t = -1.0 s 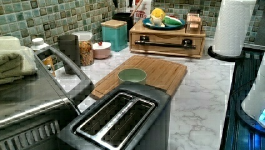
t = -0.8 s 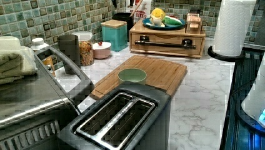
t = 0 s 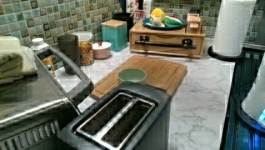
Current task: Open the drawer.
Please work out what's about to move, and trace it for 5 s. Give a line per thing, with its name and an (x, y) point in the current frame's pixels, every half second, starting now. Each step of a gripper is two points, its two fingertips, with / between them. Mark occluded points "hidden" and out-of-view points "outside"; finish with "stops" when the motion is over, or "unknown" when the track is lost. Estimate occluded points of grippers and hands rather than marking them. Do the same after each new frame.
wooden drawer with black handle: (167, 38) (167, 38) (167, 38) (167, 38) (167, 38) (167, 38) (167, 38) (167, 38) (167, 39) (167, 43) (165, 47)
black robot gripper: (124, 12)/(140, 9) (134, 20)/(144, 16) (147, 30)/(152, 23) (152, 36)/(156, 28) (152, 41)/(157, 32) (157, 50)/(160, 40) (158, 56)/(161, 45) (158, 60)/(162, 49) (161, 62)/(164, 50) (158, 66)/(162, 54) (157, 72)/(160, 60)

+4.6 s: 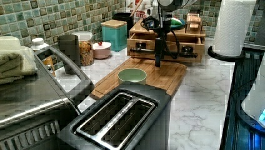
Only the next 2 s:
wooden drawer with black handle: (166, 44) (165, 48) (164, 51) stops
black robot gripper: (157, 67)/(161, 55) (156, 74)/(160, 61) (155, 77)/(159, 64) stops

